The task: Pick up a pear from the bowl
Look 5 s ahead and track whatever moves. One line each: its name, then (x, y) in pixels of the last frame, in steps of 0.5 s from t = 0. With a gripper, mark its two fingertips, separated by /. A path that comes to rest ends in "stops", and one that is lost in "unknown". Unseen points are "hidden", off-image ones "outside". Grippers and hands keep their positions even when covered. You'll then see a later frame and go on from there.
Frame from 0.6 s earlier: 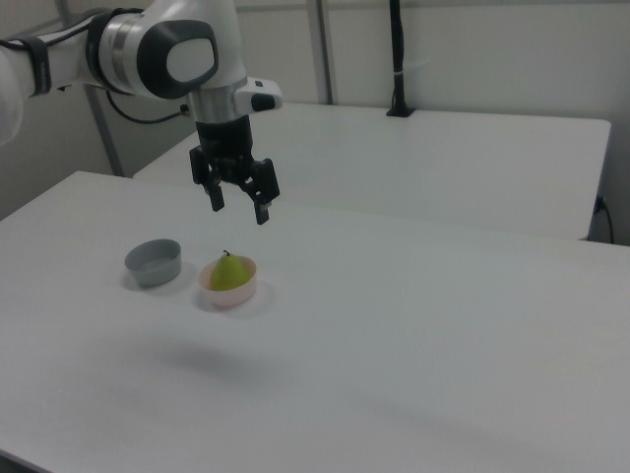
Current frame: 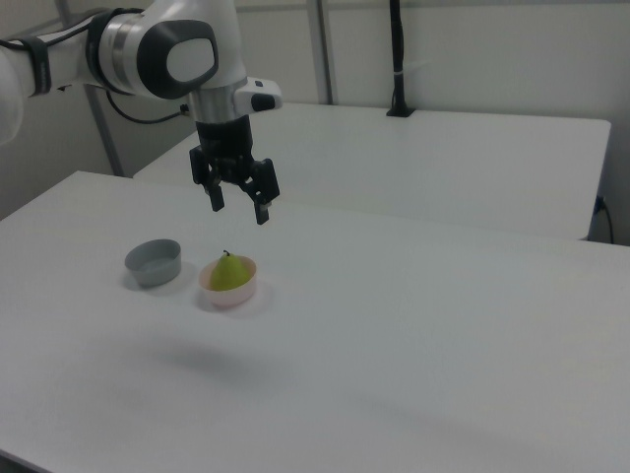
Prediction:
green pear: (229, 275) (229, 275) (229, 275) (229, 275) (229, 275) (229, 275) (229, 275) (235, 269) (249, 254) (264, 239) (280, 244)
black robot gripper: (219, 209)/(262, 222) (209, 217)/(252, 227) (200, 224)/(243, 232) (191, 232)/(233, 237) (197, 256)/(237, 260) (202, 264)/(238, 267) (208, 269)/(239, 271) (217, 265)/(246, 268) (231, 250)/(261, 254) (245, 235)/(276, 239) (260, 239)/(293, 244)

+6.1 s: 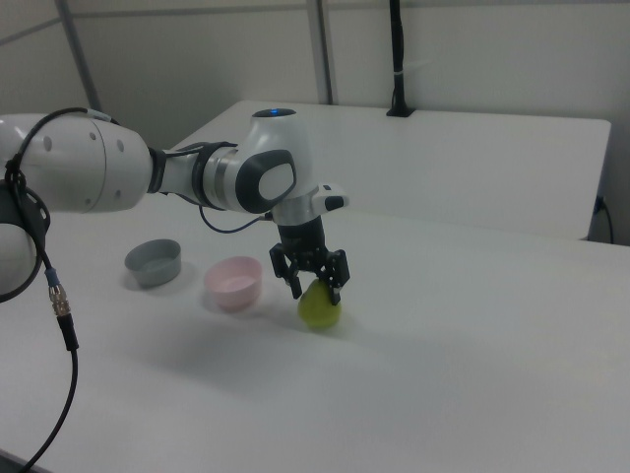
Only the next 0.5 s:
black robot gripper: (297, 297)/(335, 303) (293, 264)/(335, 270)

